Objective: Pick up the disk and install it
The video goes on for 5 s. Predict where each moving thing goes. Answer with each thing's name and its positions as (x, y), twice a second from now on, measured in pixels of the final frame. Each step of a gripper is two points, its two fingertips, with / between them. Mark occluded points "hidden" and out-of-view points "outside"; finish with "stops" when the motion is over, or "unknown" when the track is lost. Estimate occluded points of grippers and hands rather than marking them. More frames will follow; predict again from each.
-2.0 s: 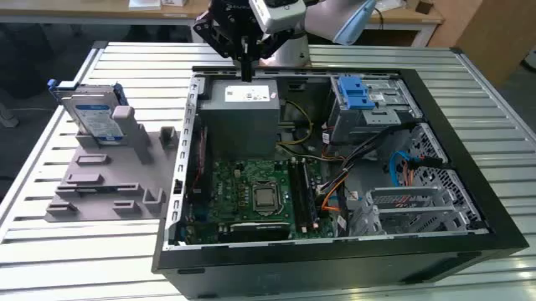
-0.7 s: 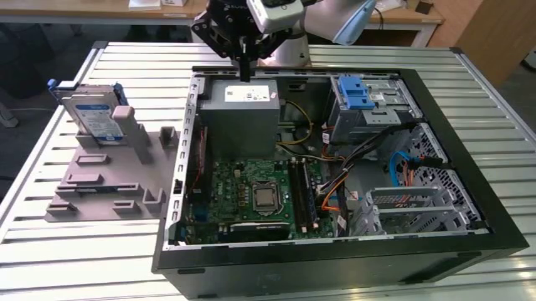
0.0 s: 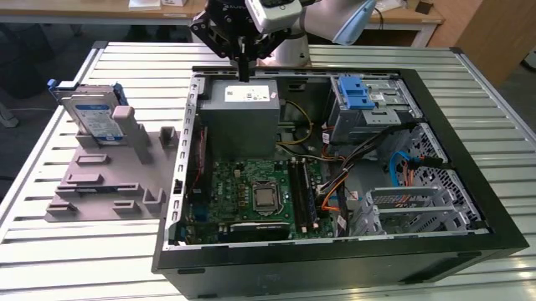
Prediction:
gripper: (248, 81)/(247, 81) (246, 81)/(245, 81) (245, 81)/(244, 81) (244, 81)/(243, 81) (242, 81)/(242, 81) (241, 81)/(240, 81) (240, 81)/(239, 81) stops

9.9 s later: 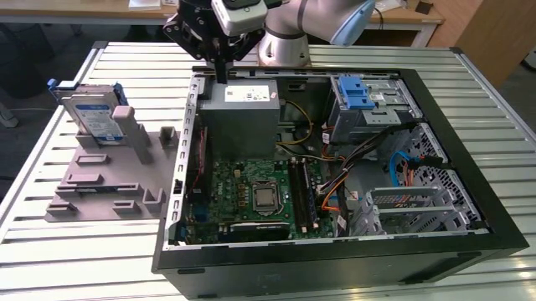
gripper: (227, 83)/(226, 83) (226, 83)/(225, 83) (225, 83)/(225, 83) (224, 83)/(224, 83) (223, 83)/(223, 83) (222, 83)/(222, 83) (221, 83)/(220, 83) (220, 83)/(219, 83) (218, 83)/(218, 83) (215, 83)/(214, 83) (208, 83)/(208, 83)

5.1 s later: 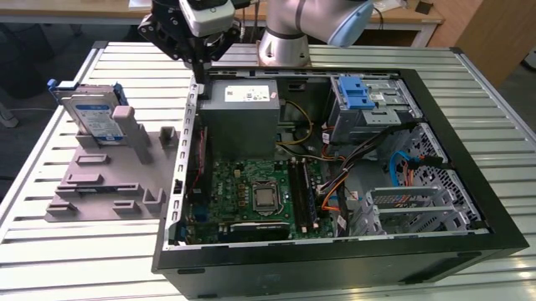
gripper: (207, 83)/(206, 83) (201, 83)/(200, 83) (195, 83)/(195, 83) (190, 83)/(190, 83) (186, 83)/(186, 83) (182, 84)/(182, 84) (179, 84)/(179, 84) (176, 84)/(176, 84) (173, 84)/(173, 84) (170, 84)/(170, 84) (168, 84)/(168, 84)

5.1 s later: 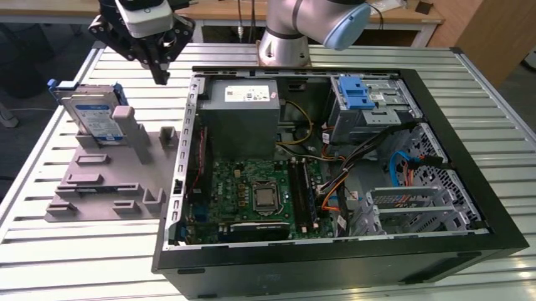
gripper: (167, 84)/(167, 84) (165, 84)/(165, 84) (162, 84)/(162, 84) (160, 85)/(160, 85) (157, 85)/(157, 85) (155, 85)/(155, 85) (153, 85)/(153, 85) (151, 85)/(151, 85) (146, 85)/(146, 85) (139, 85)/(139, 85) (133, 85)/(132, 85)

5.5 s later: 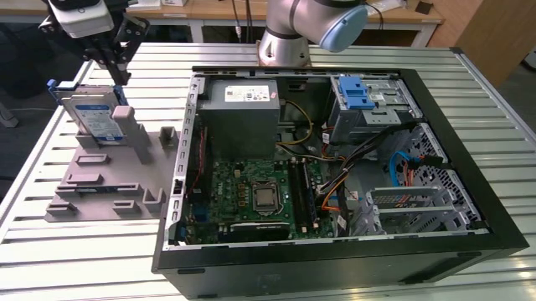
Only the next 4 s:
gripper: (128, 85)/(128, 85) (125, 85)/(124, 85) (122, 85)/(121, 85) (118, 85)/(118, 85) (115, 85)/(115, 85) (112, 86)/(112, 86) (109, 86)/(109, 86) (106, 86)/(106, 86) (104, 86)/(103, 86)

